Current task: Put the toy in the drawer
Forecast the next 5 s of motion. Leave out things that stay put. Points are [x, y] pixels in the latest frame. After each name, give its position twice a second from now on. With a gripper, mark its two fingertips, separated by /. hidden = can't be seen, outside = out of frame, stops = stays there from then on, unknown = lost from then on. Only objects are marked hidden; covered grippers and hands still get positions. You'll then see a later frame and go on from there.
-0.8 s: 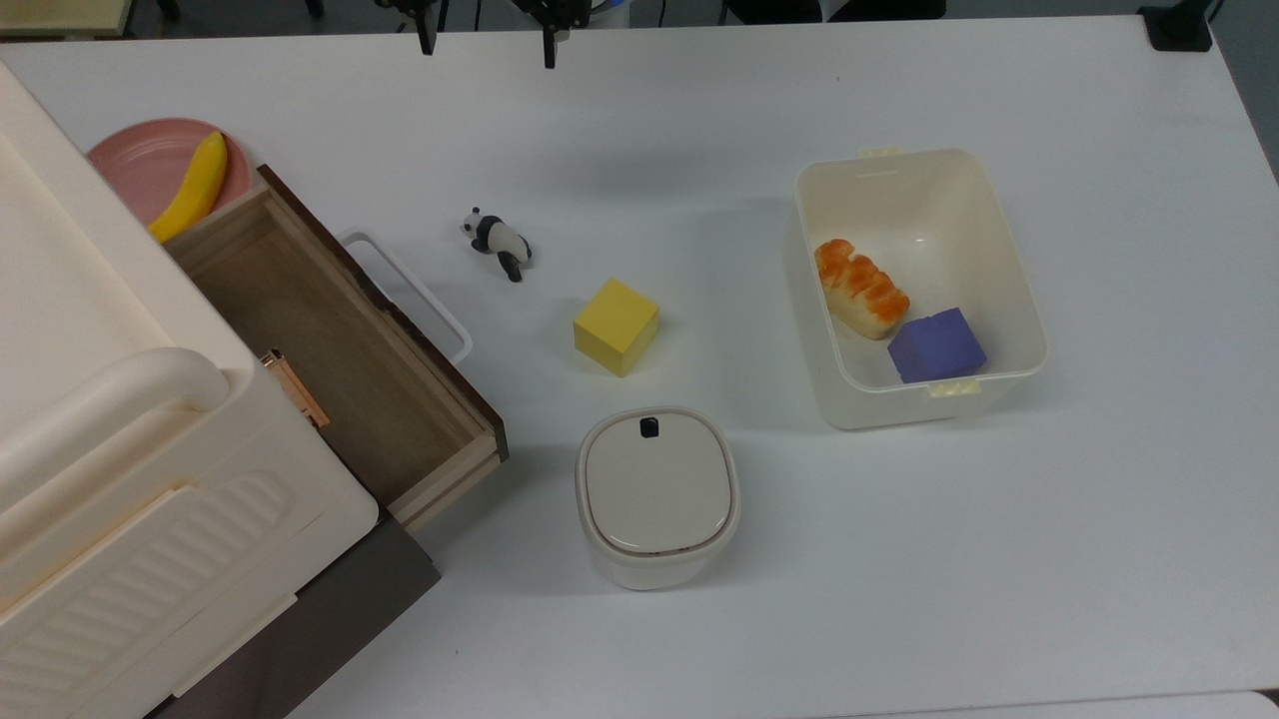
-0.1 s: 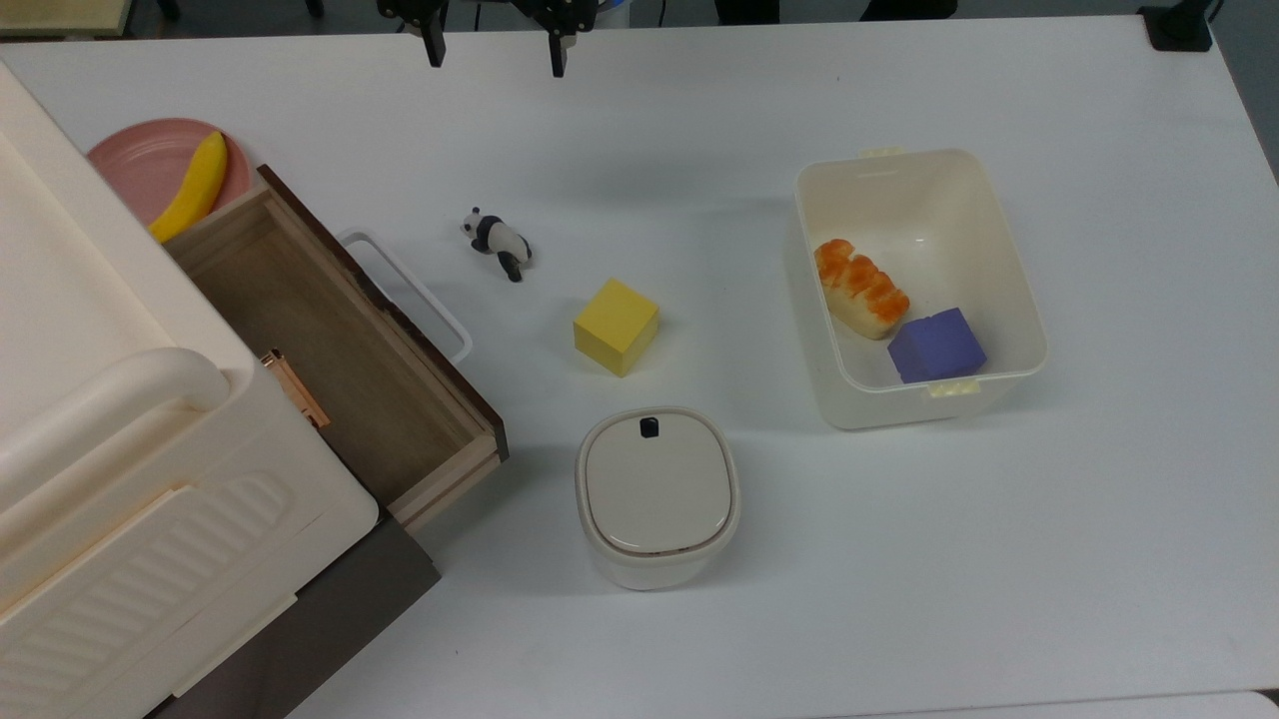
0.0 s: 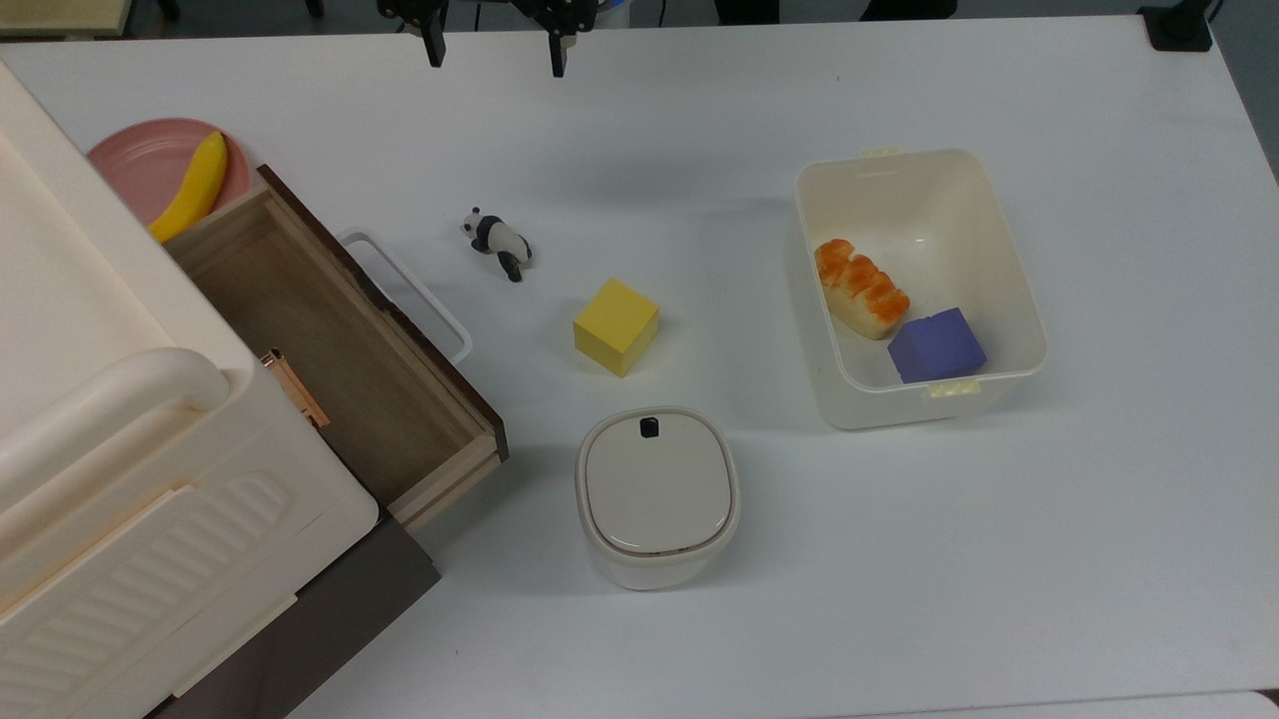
gripper: [443, 59]/[555, 68] [443, 59]/[555, 68] [443, 59]/[555, 69] [443, 60]/[555, 69] [444, 60]/[555, 69] [445, 68]/[558, 65] [445, 79]/[550, 50] [434, 101]/[518, 51] [469, 169]/[539, 115] [481, 233]/[541, 178] [478, 250]/[532, 194]

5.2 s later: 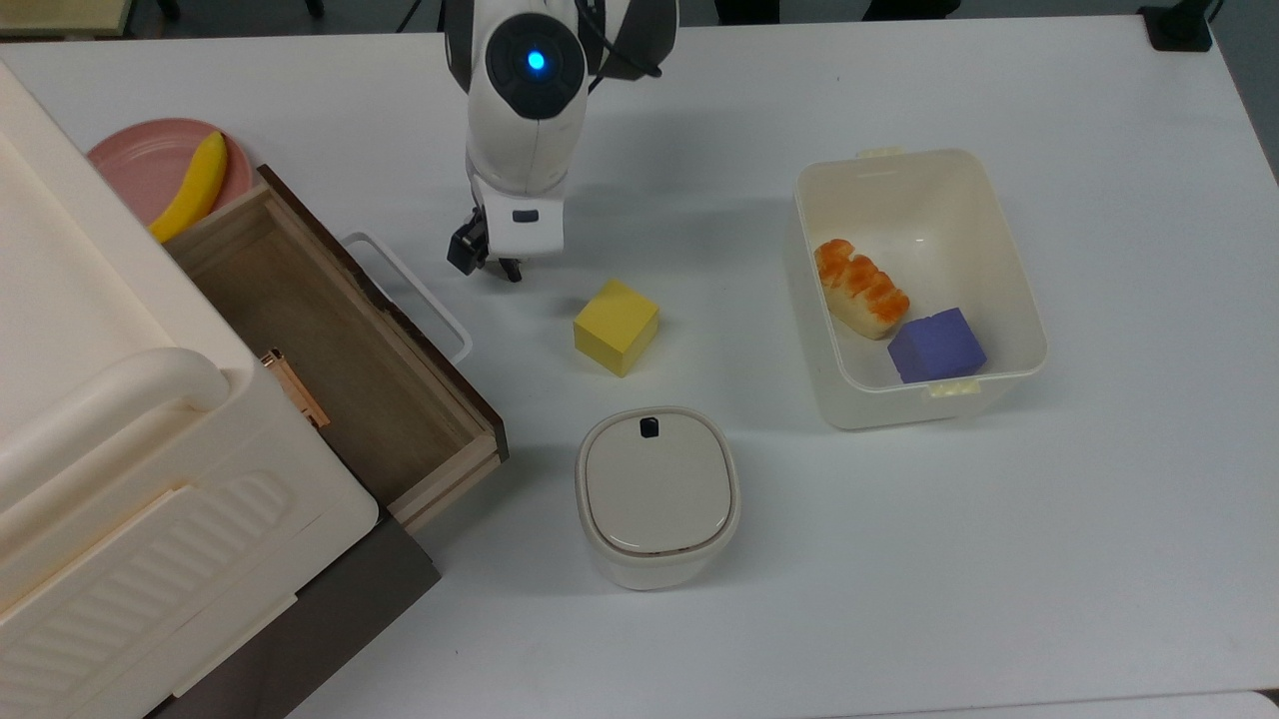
black and white panda toy: [498, 242] [499, 243] [512, 252] [516, 262] [451, 254] [374, 265] [329, 282] [321, 305] [330, 328] [348, 387] [352, 399]
gripper: [477, 258]/[529, 202] [490, 263]/[512, 239] [501, 268]/[524, 245] [532, 281]/[568, 268] [449, 271]/[496, 272] [358, 289]/[408, 299] [306, 296]/[356, 307] [294, 327]/[344, 338] [290, 326]/[354, 340] [270, 309]/[389, 336] [347, 210]/[458, 243]

